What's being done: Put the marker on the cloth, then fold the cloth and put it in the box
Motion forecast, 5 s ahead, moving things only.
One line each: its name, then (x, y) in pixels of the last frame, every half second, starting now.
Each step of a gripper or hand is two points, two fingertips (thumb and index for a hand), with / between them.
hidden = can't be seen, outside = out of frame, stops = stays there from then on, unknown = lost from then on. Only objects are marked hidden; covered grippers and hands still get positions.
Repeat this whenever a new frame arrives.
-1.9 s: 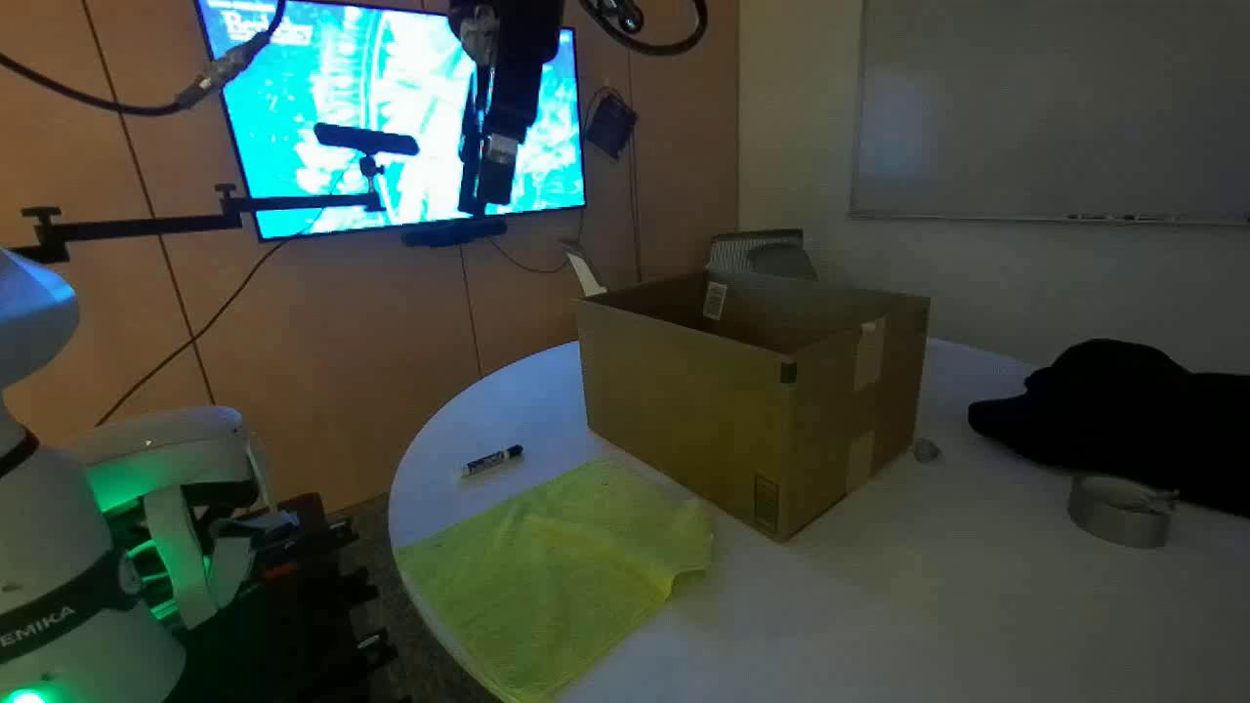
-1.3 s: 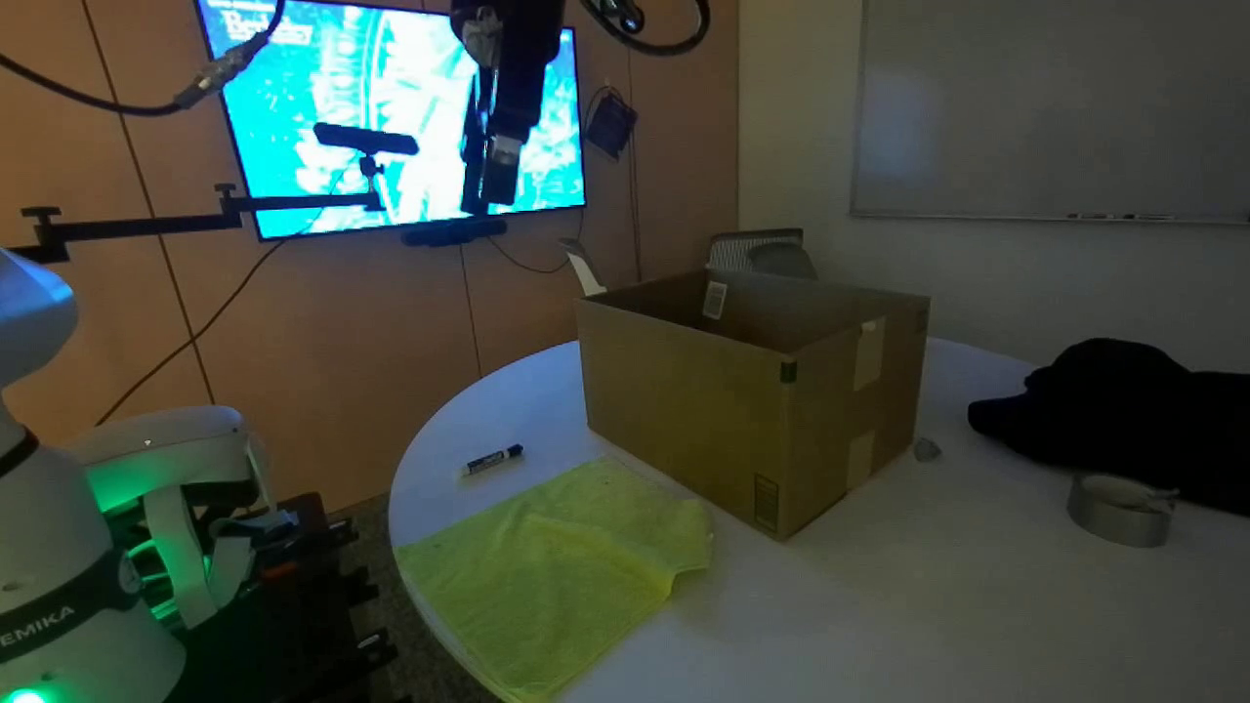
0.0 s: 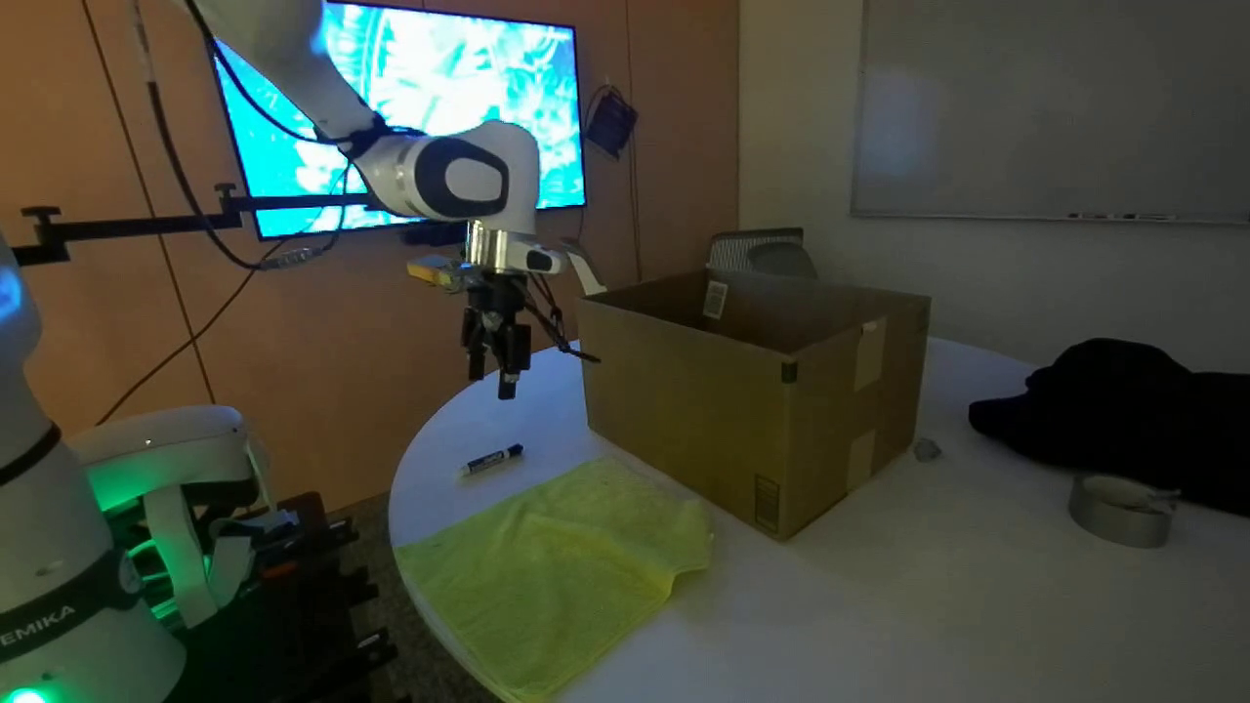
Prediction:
black and white marker: (490, 461) (490, 461) (490, 461) (490, 461) (490, 461) (492, 461) (492, 461) (519, 492) (546, 523) (561, 545) (562, 552)
gripper: (508, 398)/(478, 382) (489, 422)/(465, 402) (479, 450)/(458, 429) (496, 460)/(469, 443) (507, 473)/(480, 459) (507, 468)/(496, 463) (505, 465)/(497, 462) (540, 463)/(532, 461) (579, 521)/(571, 517) (578, 559)/(570, 554) (582, 560)/(572, 552)

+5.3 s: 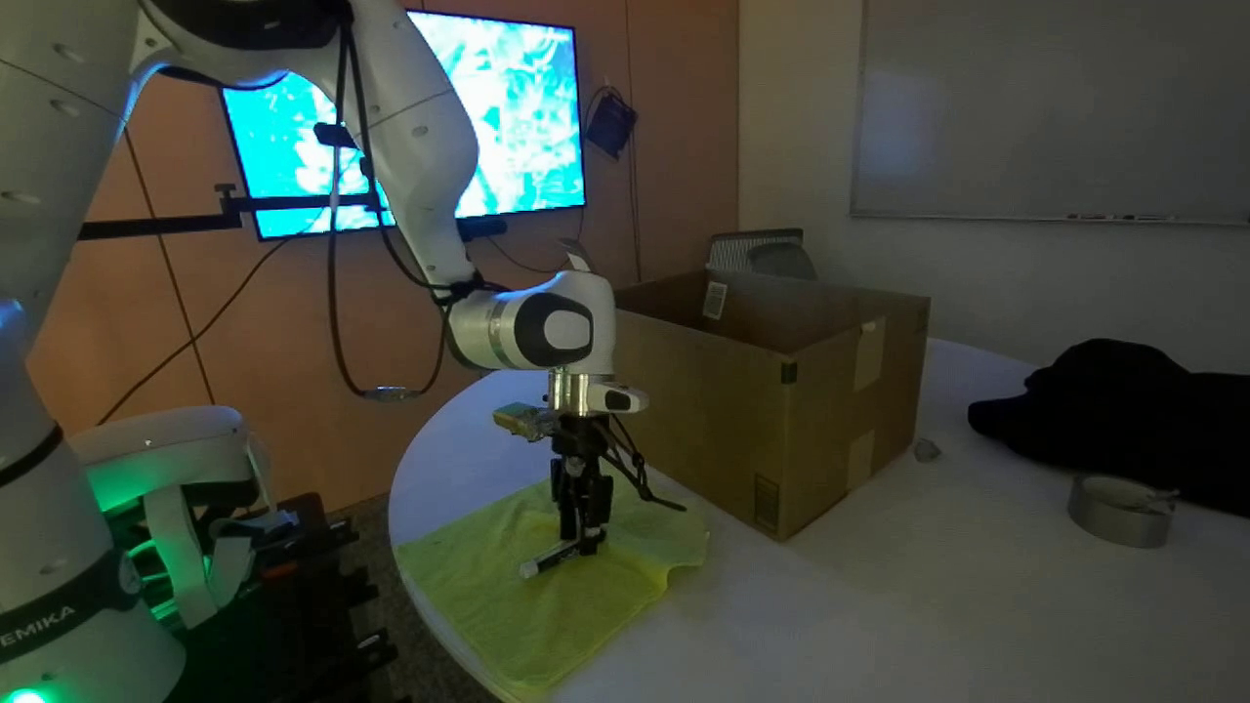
gripper: (589, 553)/(569, 540) (582, 512)/(554, 495) (534, 503)/(502, 485) (509, 511)/(473, 494) (504, 524)/(471, 503) (506, 522)/(479, 503) (499, 516)/(491, 510) (507, 516)/(503, 512) (532, 506)/(528, 502) (541, 529)/(538, 524) (531, 569)/(530, 562)

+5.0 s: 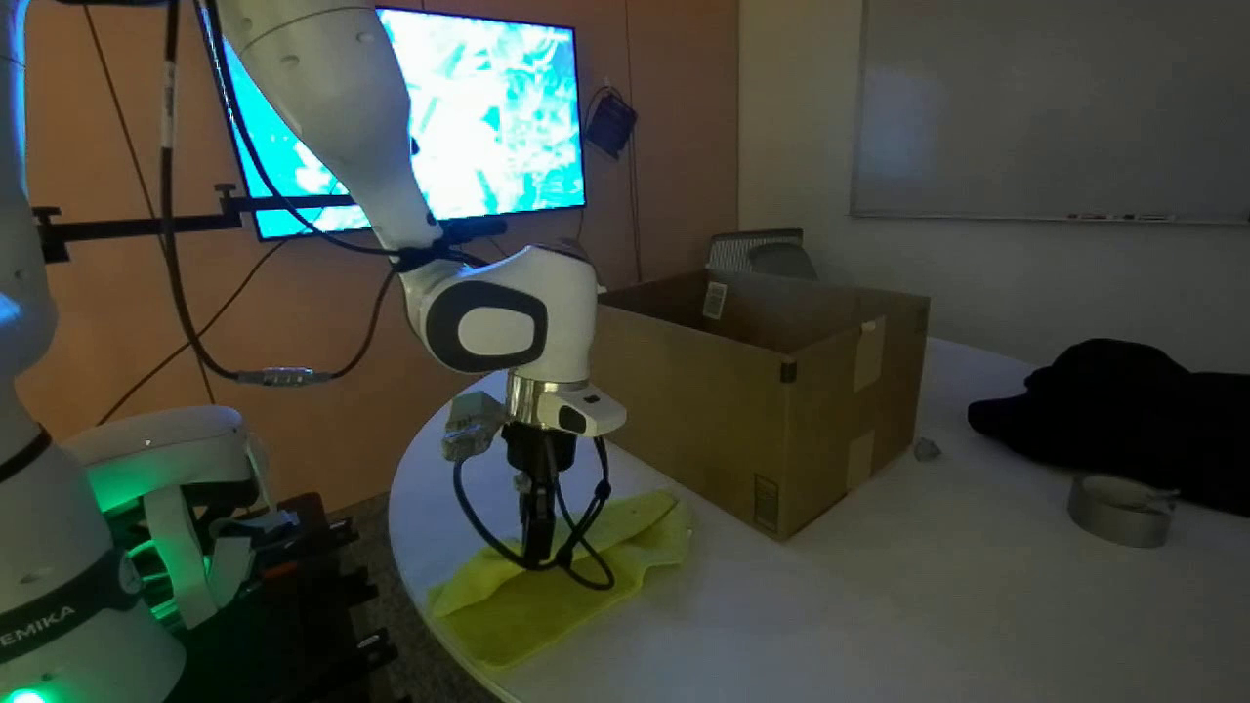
yellow cloth: (557, 576) (558, 576) (559, 576) (559, 576) (559, 576) (558, 576) (557, 572) (553, 572) (553, 562) (602, 444) (651, 325)
gripper: (531, 569)/(530, 562) (521, 575)/(517, 545) (510, 541)/(496, 501) (498, 538)/(478, 501) (532, 561)/(513, 522) (562, 579)/(543, 544) (560, 579)/(547, 557) (552, 571)/(549, 568) (570, 544)/(566, 541) (641, 435)/(636, 433) (681, 294)/(676, 294)

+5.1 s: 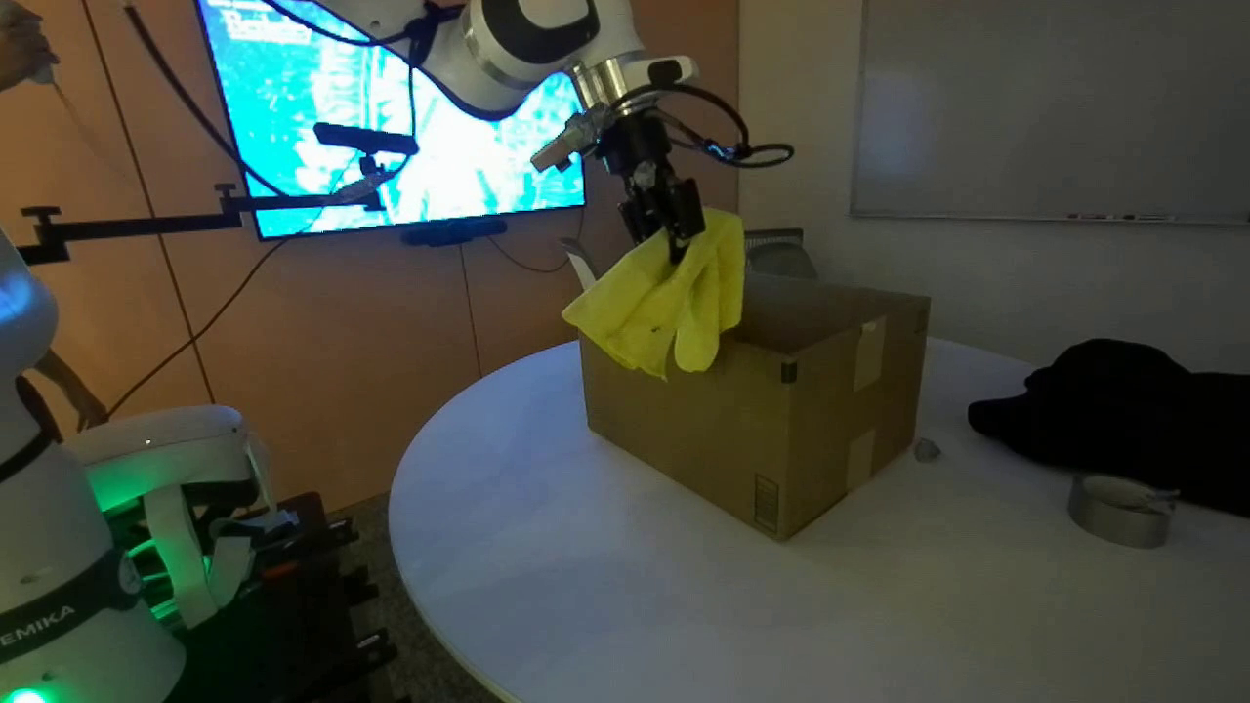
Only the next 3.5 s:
yellow cloth: (664, 293) (687, 269) hidden hidden hidden hidden hidden hidden
human hand on the right: (12, 14)/(39, 20) (117, 72)/(146, 68) outside outside outside outside outside outside
human hand on the left: (80, 430)/(100, 434) (78, 428)/(98, 434) (81, 429)/(102, 434) (88, 428)/(109, 433) (101, 424)/(122, 430) (88, 427)/(107, 433) (45, 443)/(64, 447) outside
gripper: (685, 269)/(680, 269) (705, 248)/(701, 248) (713, 293)/(705, 292) (716, 305)/(692, 303) (712, 259)/(675, 265) (704, 229)/(660, 240) (655, 261)/(607, 264) (642, 338)/(593, 326)

